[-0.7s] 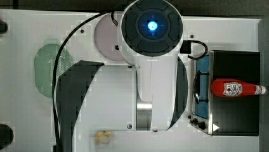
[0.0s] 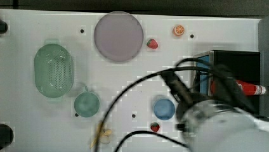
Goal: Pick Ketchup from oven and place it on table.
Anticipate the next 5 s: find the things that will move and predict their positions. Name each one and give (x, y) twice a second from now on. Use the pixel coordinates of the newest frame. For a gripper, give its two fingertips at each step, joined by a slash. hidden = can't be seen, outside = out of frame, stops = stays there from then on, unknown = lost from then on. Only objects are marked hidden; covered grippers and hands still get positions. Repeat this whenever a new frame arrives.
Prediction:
red ketchup bottle: (236, 88) (236, 88) (236, 88) (237, 89) (238, 90) (239, 90) (240, 91) (229, 76) (193, 53) (175, 59) (158, 66)
gripper: (189, 108)/(170, 79) (218, 109)/(209, 82) (238, 107)/(235, 83) (246, 104)/(246, 81) (236, 104)/(237, 83) (233, 98)/(234, 82) (237, 106)/(235, 91) (231, 85)/(226, 65) (176, 64)/(163, 46) (143, 77)/(131, 65) (148, 88)/(139, 77)

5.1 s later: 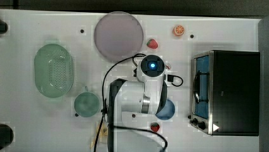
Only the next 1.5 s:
gripper: (150, 90)/(141, 80) (148, 96)/(136, 83) (146, 78)/(133, 62) (152, 59)/(134, 38)

